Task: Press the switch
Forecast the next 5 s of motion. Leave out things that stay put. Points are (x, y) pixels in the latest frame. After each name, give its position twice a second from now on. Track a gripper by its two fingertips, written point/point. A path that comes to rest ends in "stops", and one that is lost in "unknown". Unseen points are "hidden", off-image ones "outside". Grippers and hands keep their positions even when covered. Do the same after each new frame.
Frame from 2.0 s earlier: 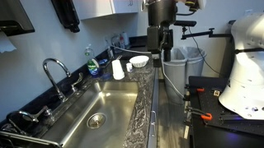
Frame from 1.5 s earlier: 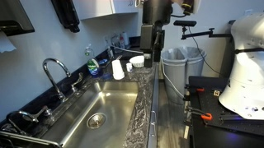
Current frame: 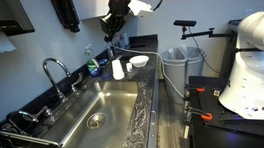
gripper: (109, 40)/(106, 41) (107, 27)/(107, 27) (107, 27)/(106, 27) (106, 16)/(106, 16) (105, 12)/(105, 12) (98, 12)/(98, 12) (94, 16)/(94, 16) (95, 17)/(95, 17) (98, 20)/(98, 20) (96, 26)/(95, 26) (90, 26)/(89, 26)

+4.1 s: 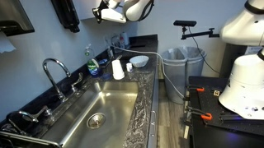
gripper: (98, 21)/(98, 21) (94, 26)/(94, 26) (87, 26)/(87, 26) (82, 27)/(82, 27) (81, 27)/(81, 27) (79, 28)/(79, 28) (78, 28)/(78, 28) (79, 32)/(79, 32) stops

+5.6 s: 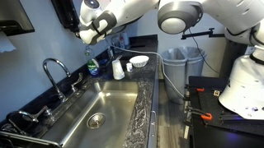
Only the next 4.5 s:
gripper: (83, 39)/(83, 39) (80, 40)/(80, 40) (84, 43)/(84, 43) (85, 46)/(85, 46) (86, 48)/(86, 48) (87, 48)/(87, 48) (97, 51)/(97, 51) (106, 56)/(106, 56) (115, 66)/(115, 66) (118, 69)/(118, 69)

